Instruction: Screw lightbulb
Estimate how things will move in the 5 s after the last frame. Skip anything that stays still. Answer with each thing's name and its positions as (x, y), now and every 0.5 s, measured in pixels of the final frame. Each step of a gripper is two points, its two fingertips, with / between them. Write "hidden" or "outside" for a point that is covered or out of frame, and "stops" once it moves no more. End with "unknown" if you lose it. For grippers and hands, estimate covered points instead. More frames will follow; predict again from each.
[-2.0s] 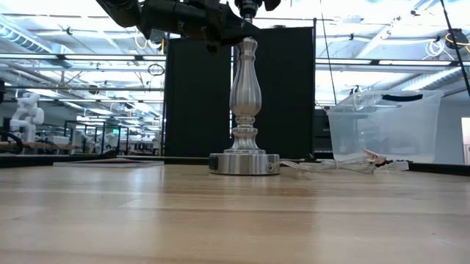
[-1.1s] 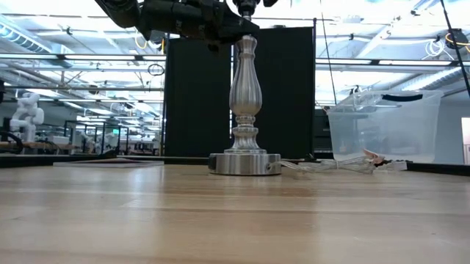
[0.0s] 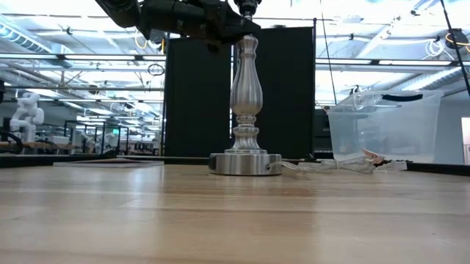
silver metal table lamp: (246, 95) (247, 93) (244, 91) (238, 88) (232, 84) (231, 85) (240, 88) (248, 93) stops
left gripper: (260, 28)/(253, 34) (260, 19)/(259, 27) (258, 10)/(260, 19) (252, 1)/(258, 11) (248, 0)/(256, 5) (245, 0)/(253, 7) (255, 10)/(257, 18) (263, 22)/(258, 29) (262, 26)/(255, 33) stops

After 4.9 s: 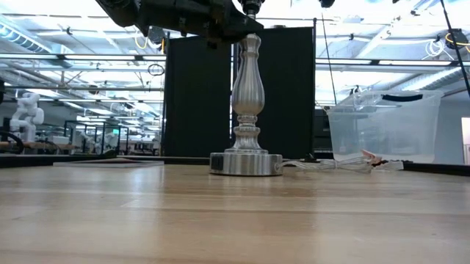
left gripper: (263, 26)/(256, 33) (263, 26)/(256, 33) (263, 26)/(256, 33) (263, 25)/(257, 32) (264, 23)/(258, 31) (264, 22)/(259, 30) (261, 19)/(259, 27) (258, 16)/(258, 25) (261, 18)/(260, 26) (263, 26)/(257, 33) (263, 26)/(257, 33)

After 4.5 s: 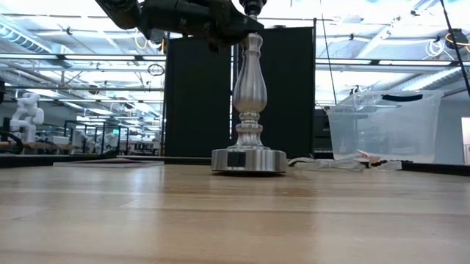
left gripper: (263, 26)/(257, 33) (263, 26)/(257, 33) (263, 26)/(257, 32) (263, 24)/(258, 31) (263, 19)/(261, 27) (262, 14)/(263, 23) (260, 12)/(262, 21) (257, 11)/(260, 20) (258, 15)/(260, 24) (260, 16)/(260, 25) (262, 19)/(261, 27)

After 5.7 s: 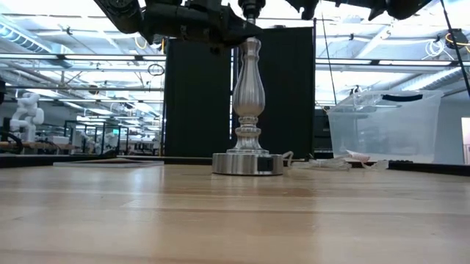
silver metal table lamp: (249, 97) (246, 99) (242, 101) (239, 102) (239, 102) (242, 99) (245, 96) (245, 95) (241, 92) (235, 90) (231, 88)
left gripper: (262, 32)/(256, 37) (253, 37)/(247, 43) (248, 42)/(242, 48) (243, 43)/(241, 50) (242, 42)/(241, 49) (248, 37)/(244, 44) (253, 32)/(247, 39) (255, 25)/(251, 33) (252, 18)/(250, 26) (244, 10)/(247, 19) (238, 3)/(246, 13)

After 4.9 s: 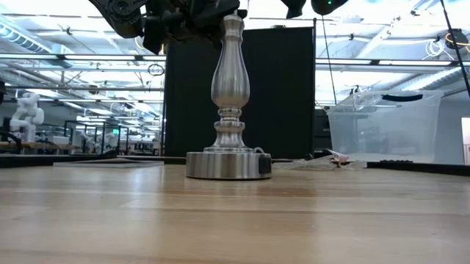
silver metal table lamp: (231, 88) (232, 87) (234, 87) (235, 87) (236, 87) (239, 87) (245, 86) (246, 86) stops
left gripper: (238, 3)/(245, 13) (240, 4)/(247, 14) (242, 4)/(248, 15) (243, 5)/(249, 15) (244, 4)/(250, 14) (250, 5)/(254, 15) (257, 9)/(258, 18) (259, 9)/(260, 18) (259, 9)/(260, 19) (260, 11)/(260, 20) (260, 14)/(260, 23)

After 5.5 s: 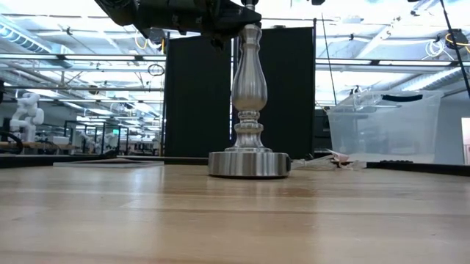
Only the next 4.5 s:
left gripper: (261, 17)/(259, 25) (261, 21)/(258, 28) (261, 21)/(258, 29) (261, 21)/(258, 29) (262, 19)/(260, 27) (260, 15)/(260, 24) (257, 10)/(259, 19) (258, 10)/(261, 19) (256, 8)/(260, 17) (252, 5)/(257, 15)

